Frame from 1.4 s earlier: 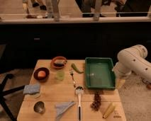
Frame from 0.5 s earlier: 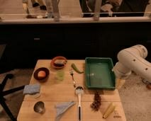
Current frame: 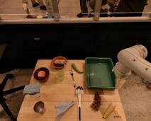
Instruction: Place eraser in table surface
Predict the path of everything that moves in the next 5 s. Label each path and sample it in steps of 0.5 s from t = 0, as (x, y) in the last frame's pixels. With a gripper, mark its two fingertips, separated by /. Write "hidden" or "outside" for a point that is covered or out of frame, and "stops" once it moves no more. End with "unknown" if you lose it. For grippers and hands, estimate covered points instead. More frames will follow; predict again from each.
robot's right gripper: (117, 88)/(112, 71) (117, 88)/(112, 71) (111, 85)/(107, 69) (101, 82)/(98, 67) (93, 80)/(92, 65) (91, 79)/(90, 64) (90, 79)/(90, 65) (81, 77)/(82, 63) (74, 74)/(76, 61) (67, 71)/(69, 59) (65, 70)/(68, 58)

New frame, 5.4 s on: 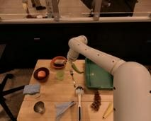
robot's right gripper: (66, 70)/(70, 59) (65, 70)/(69, 58) (62, 69)/(67, 57) (60, 68)/(65, 57) (58, 67)/(63, 56) (57, 66)/(62, 55) (58, 66)/(63, 55) (59, 67)/(64, 57) (60, 66)/(63, 60) (61, 63)/(62, 62) (60, 61)/(61, 61)

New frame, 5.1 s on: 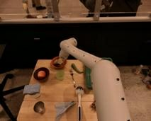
grey and black eraser: (59, 62) (59, 60) (58, 60) (59, 61) (61, 64) (62, 70) (62, 74) (62, 76) (62, 77) (62, 82) (62, 88)
robot's right gripper: (60, 61)/(60, 60) (60, 58)/(60, 58) (60, 57)/(60, 56) (61, 58)/(62, 58) (63, 61)/(64, 61) (65, 68)/(65, 67) (66, 71)/(66, 70) (66, 71)/(66, 70) (66, 72)/(66, 71) (66, 76)/(66, 75) (66, 83)/(66, 82)

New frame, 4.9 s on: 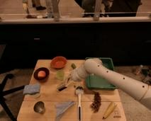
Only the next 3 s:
grey and black eraser: (62, 87) (60, 91) (56, 92) (54, 92) (56, 92) (57, 91) (57, 91)
robot's right gripper: (66, 82)/(66, 81) (64, 86)/(64, 85) (60, 88)/(60, 87) (59, 88)/(59, 87) (61, 87)/(61, 86) (62, 87)/(62, 85) (62, 87)/(62, 85)

